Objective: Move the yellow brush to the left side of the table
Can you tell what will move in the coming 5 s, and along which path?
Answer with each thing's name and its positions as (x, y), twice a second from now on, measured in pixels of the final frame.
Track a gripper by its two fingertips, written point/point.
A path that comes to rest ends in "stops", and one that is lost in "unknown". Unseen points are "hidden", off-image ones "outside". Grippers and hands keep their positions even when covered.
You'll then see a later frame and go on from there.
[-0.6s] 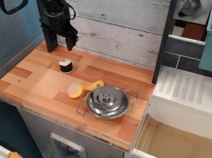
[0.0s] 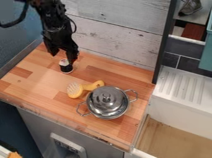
yellow brush: (84, 89) (84, 89) (84, 89) (84, 89) (84, 89) (84, 89) (87, 82) (93, 64) (95, 60) (89, 62) (76, 65)
steel pot with lid: (107, 102) (107, 102) (107, 102) (109, 104) (112, 109) stops
toy sushi roll: (66, 66) (66, 66) (66, 66) (66, 66) (66, 66) (66, 66) (66, 66) (66, 66) (66, 66) (65, 66) (56, 65)
black robot gripper: (54, 55)/(72, 65) (69, 65)/(81, 74) (85, 75)/(91, 83) (91, 86)/(96, 95) (95, 89)/(99, 99) (98, 87)/(100, 92) (100, 80)/(102, 84) (106, 63)/(108, 67) (107, 60)/(109, 65) (99, 62)/(101, 67) (86, 63)/(88, 68)

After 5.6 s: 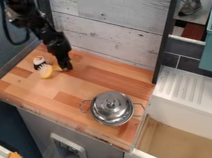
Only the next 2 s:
yellow brush: (55, 69) (49, 61) (41, 58) (44, 67) (46, 73)
toy sushi roll: (39, 63) (39, 59) (42, 55) stops
black robot gripper: (65, 66)/(68, 70) (61, 58)/(63, 63) (52, 55)/(55, 59) (56, 64)/(59, 68) (58, 70)/(61, 74)

